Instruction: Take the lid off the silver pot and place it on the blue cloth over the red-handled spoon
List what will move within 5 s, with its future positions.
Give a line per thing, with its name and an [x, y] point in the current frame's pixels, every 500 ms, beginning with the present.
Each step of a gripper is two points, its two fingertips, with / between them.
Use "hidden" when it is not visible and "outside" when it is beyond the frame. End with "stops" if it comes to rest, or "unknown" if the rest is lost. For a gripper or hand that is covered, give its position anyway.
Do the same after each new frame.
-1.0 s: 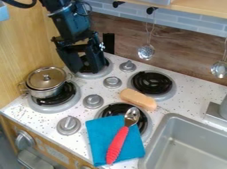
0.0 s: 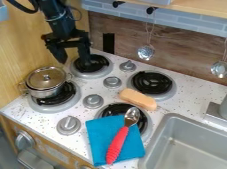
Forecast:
silver pot lid: [46, 78] [46, 78] [46, 78] [46, 78] [46, 78] [46, 78] [46, 78] [46, 78] [46, 77] [46, 76] [51, 77]
black robot gripper: [63, 64]/[87, 65] [52, 63]/[76, 61] [47, 66]/[70, 61] [46, 71]/[69, 65] [41, 74]/[63, 68] [39, 77]/[60, 70] [39, 79]/[60, 72] [41, 80]/[59, 74] [43, 77]/[53, 74] [43, 76]/[52, 73] [49, 77]/[58, 75]

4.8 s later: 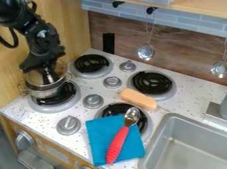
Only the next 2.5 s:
silver pot lid: [45, 73] [61, 84] [77, 94] [93, 105] [102, 122] [110, 135]
black robot gripper: [43, 73]/[52, 71] [58, 83]/[67, 81] [72, 93]/[82, 92] [87, 103]/[97, 103] [98, 119]/[107, 121] [99, 124]/[115, 129]

